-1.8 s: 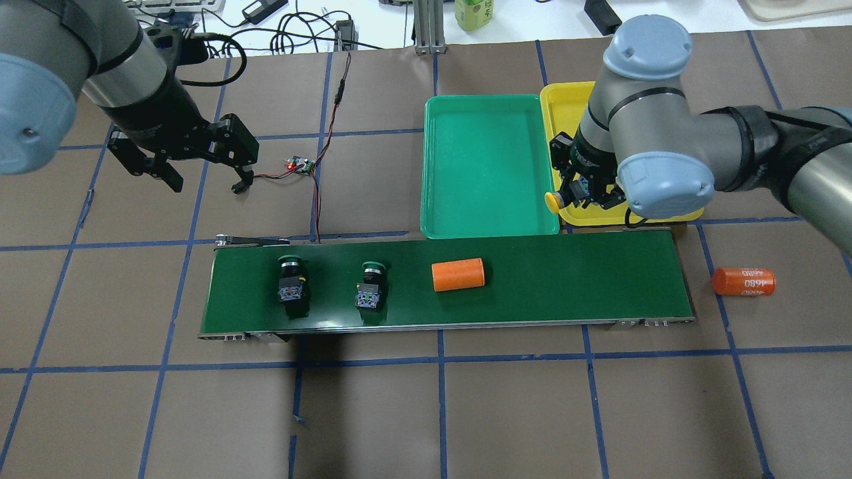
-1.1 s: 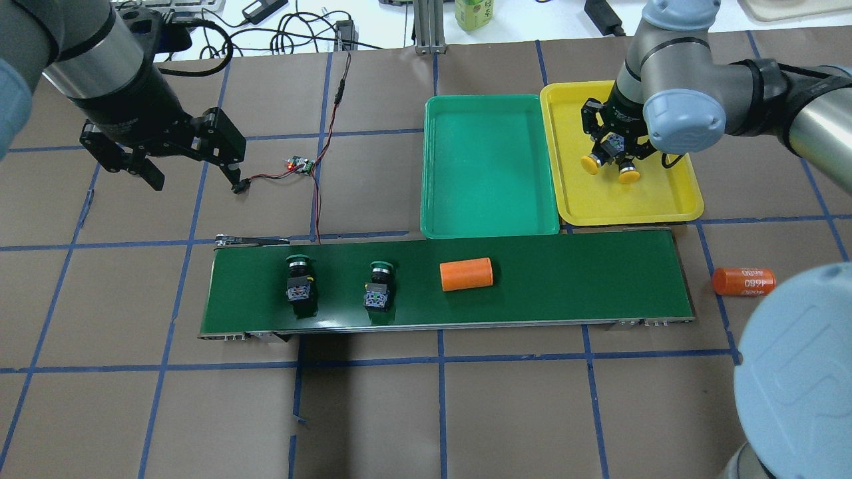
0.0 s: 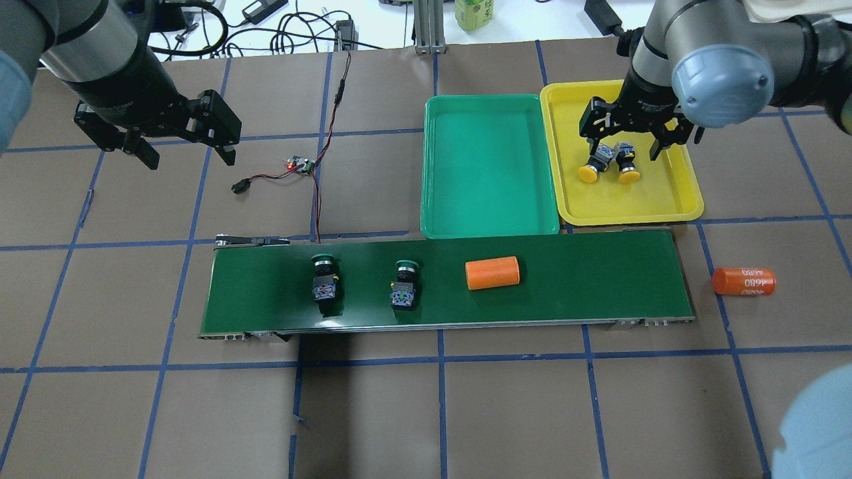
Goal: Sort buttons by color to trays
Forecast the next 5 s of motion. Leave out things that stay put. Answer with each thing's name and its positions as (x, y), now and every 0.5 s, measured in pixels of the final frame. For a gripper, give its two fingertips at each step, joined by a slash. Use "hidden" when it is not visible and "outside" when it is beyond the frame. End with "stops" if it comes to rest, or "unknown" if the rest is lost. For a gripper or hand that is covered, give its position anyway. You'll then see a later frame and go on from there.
green push button: (405, 285) (414, 285) (424, 285) (433, 285) (442, 284) (451, 284) (460, 283) (469, 283) (478, 282) (487, 282) (497, 282)
green push button: (325, 279) (334, 278) (344, 278) (353, 277) (362, 277) (371, 277) (380, 276) (388, 276) (397, 275) (406, 275) (416, 275)
plain orange cylinder: (493, 273) (502, 273) (512, 272) (521, 271) (530, 271) (539, 271) (548, 271) (558, 271) (567, 270) (576, 270) (585, 270)
robot's left gripper: (160, 164)/(230, 160) (160, 162)/(230, 158) (160, 161)/(230, 157) (159, 160)/(229, 156) (159, 160)/(229, 156) (162, 164)/(232, 160) (172, 170)/(241, 168) (181, 176)/(249, 178) (185, 184)/(251, 186) (184, 188)/(251, 185) (179, 184)/(248, 179)
robot's right gripper: (596, 150)/(652, 155) (611, 150)/(678, 151) (581, 164)/(647, 161) (590, 168)/(655, 167) (583, 171)/(647, 172) (583, 171)/(648, 172) (579, 189)/(644, 191) (572, 196)/(636, 198) (534, 199)/(593, 198) (493, 233)/(549, 235) (492, 262)/(547, 266)

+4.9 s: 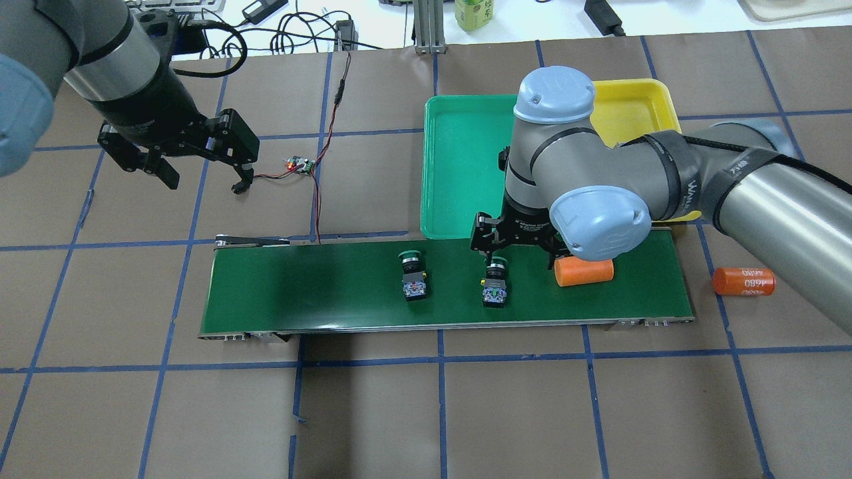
green push button: (495, 282) (505, 281) (514, 281) (521, 276) (527, 253) (523, 217) (519, 185) (517, 189) (516, 192) hidden hidden
green push button: (414, 275) (423, 275) (432, 274) (441, 274) (451, 273) (460, 273) (470, 273) (480, 272) (491, 271) (500, 271) (509, 271)
plain orange cylinder: (583, 270) (593, 269) (603, 269) (613, 269) (622, 267) (633, 267) (644, 266) (654, 265) (665, 265) (674, 265) (687, 259)
robot's right gripper: (492, 261)/(547, 264) (489, 268)/(543, 272) (490, 276)/(541, 280) (507, 280)/(531, 282) (515, 249)/(538, 251) (511, 189)/(533, 192) (508, 180)/(534, 182) (509, 178)/(559, 182) (514, 228)/(570, 233) (495, 262)/(550, 267) (478, 277)/(531, 280)

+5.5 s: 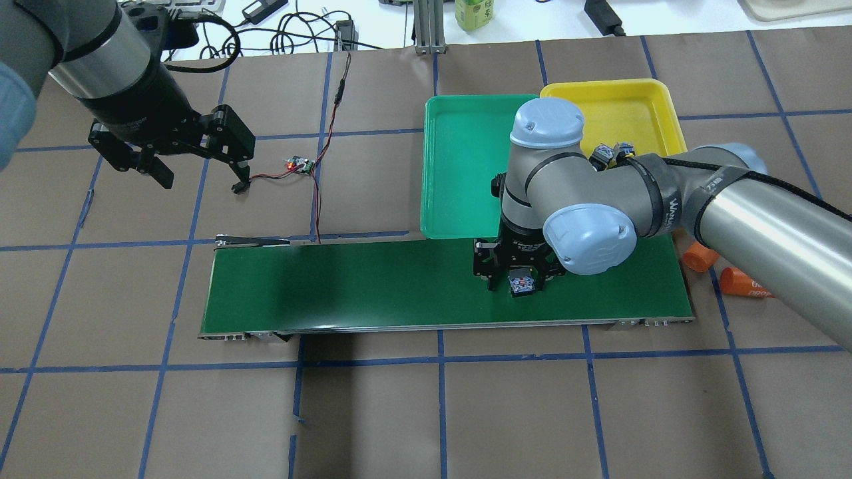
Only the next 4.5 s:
green push button: (519, 271) (527, 259) (516, 198) (492, 161) (481, 172) stops
robot's right gripper: (493, 285)/(542, 286) (517, 280)/(540, 280) (504, 212)/(527, 212) (480, 168)/(501, 168) (468, 166)/(505, 166) (483, 155)/(535, 155) (560, 182)/(628, 180) (621, 217)/(696, 222) (632, 206)/(709, 210) (617, 194)/(692, 195)

